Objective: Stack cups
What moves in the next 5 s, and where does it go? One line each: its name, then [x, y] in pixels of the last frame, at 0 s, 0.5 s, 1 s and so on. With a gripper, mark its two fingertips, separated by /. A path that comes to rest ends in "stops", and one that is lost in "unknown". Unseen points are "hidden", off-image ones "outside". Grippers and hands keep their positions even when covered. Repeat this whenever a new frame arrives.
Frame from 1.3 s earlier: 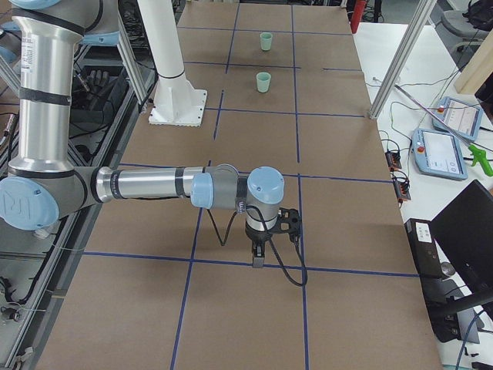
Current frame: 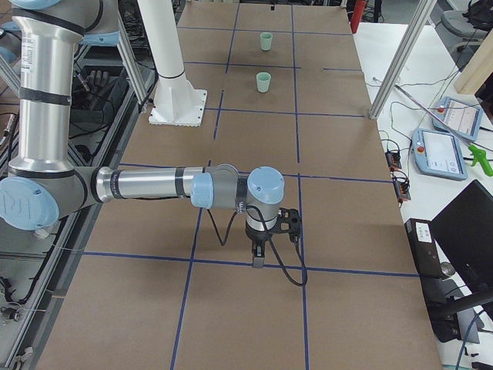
pale green cup: [266, 41] [266, 41] [266, 41] [266, 41] [268, 39] [274, 43] [271, 52] [267, 63] [264, 71] [264, 78] [263, 79]
right gripper: [273, 10]/[272, 5] [268, 27]/[268, 22] [266, 35]/[266, 31] [266, 36]/[266, 33] [267, 34]/[267, 32] [273, 37]/[272, 34] [269, 46]/[269, 44] [265, 57]/[264, 55] [264, 61]/[261, 57] [266, 59]/[260, 52] [269, 37]/[265, 31]

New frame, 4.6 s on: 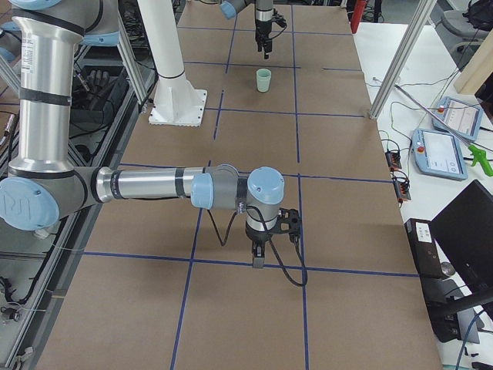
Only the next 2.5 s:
right gripper: [267, 59]/[260, 52] [270, 34]/[266, 28] [273, 8]/[272, 4] outside outside outside

